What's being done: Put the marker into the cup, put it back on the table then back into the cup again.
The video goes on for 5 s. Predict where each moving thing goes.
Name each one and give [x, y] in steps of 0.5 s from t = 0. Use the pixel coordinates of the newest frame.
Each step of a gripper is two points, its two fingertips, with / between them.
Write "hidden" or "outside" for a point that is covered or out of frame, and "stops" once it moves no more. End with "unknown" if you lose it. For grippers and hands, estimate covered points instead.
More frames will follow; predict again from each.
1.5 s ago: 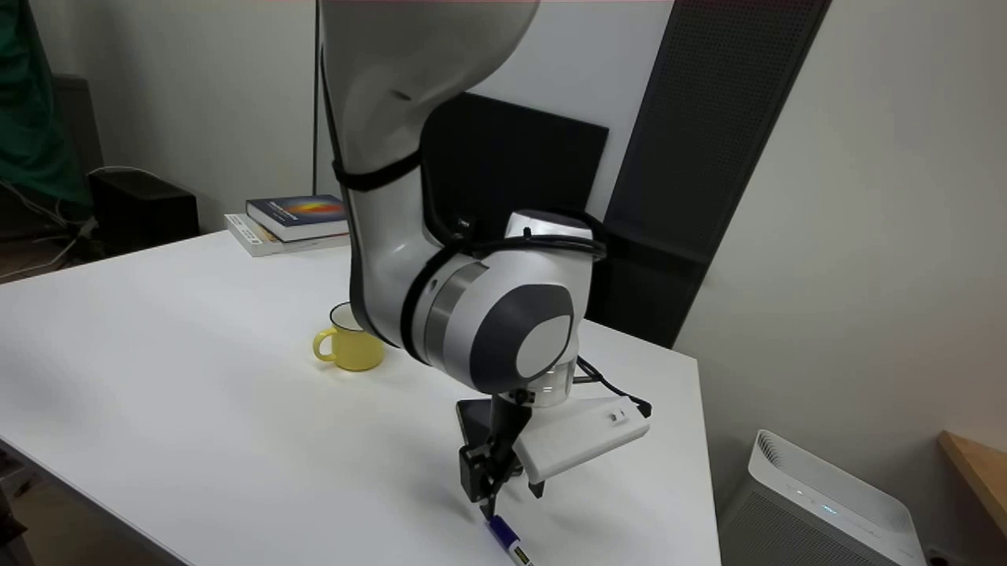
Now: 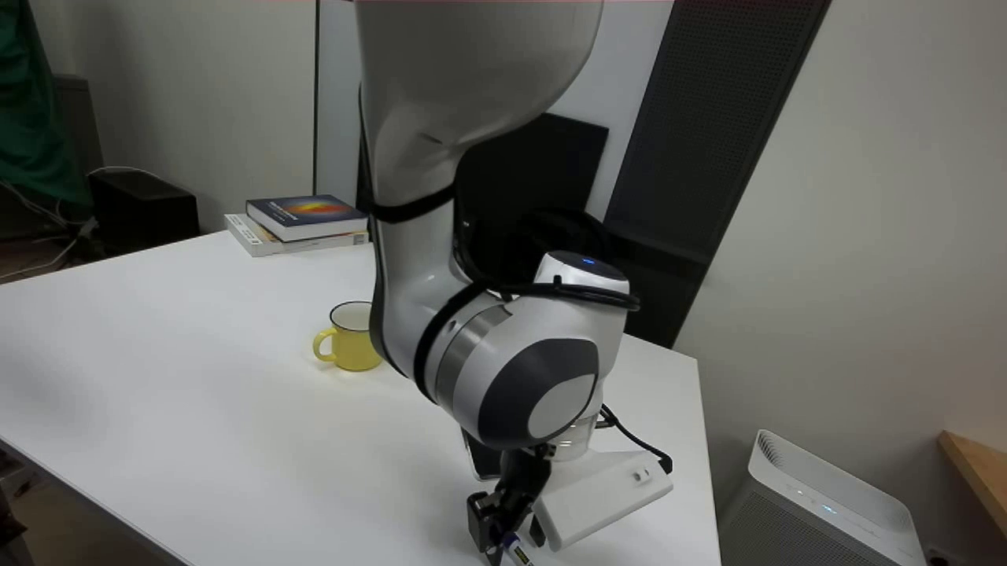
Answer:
white marker with blue cap: [521, 555] [525, 552] [543, 535] [529, 451] [491, 353] [442, 293] [385, 263] [361, 264] [367, 278] [356, 283] [346, 289]
black two-finger gripper: [496, 564]/[540, 542] [518, 557]/[534, 548] [534, 537]/[550, 529] [516, 445]/[532, 439] [479, 349]/[493, 343] [429, 290]/[443, 284] [373, 258]/[387, 253] [351, 258]/[365, 254] [357, 273]/[372, 270] [347, 276]/[362, 273] [336, 280]/[352, 277]

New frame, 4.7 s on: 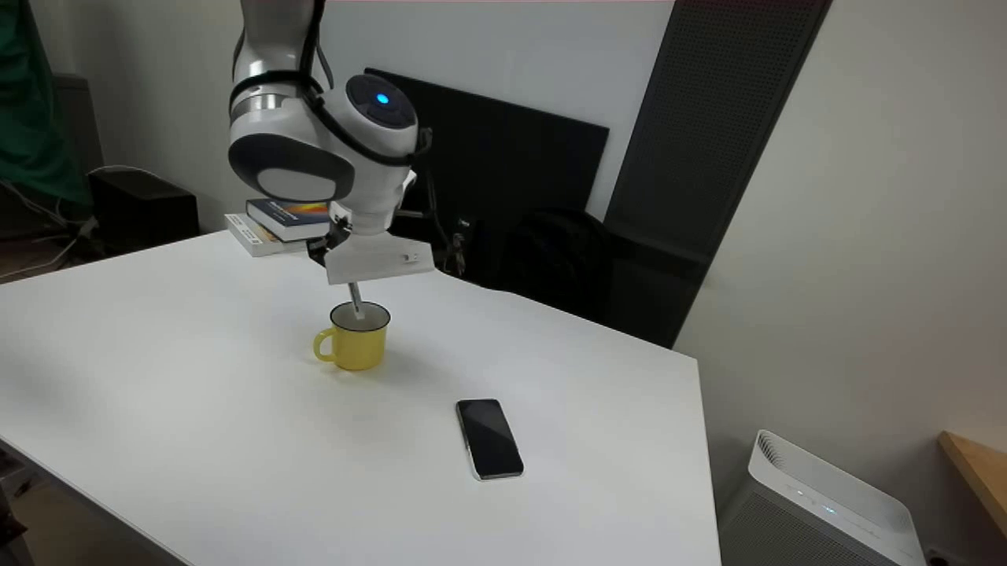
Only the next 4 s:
white marker with blue cap: [352, 285] [342, 290] [354, 307] [359, 320] stops
black two-finger gripper: [343, 277]/[359, 274] [333, 281]/[348, 279] [345, 296]/[360, 292] [349, 309]/[365, 306] [351, 319]/[402, 308] [365, 348]/[435, 329] [372, 428]/[444, 412] [376, 395]/[445, 402] [379, 366]/[445, 393]

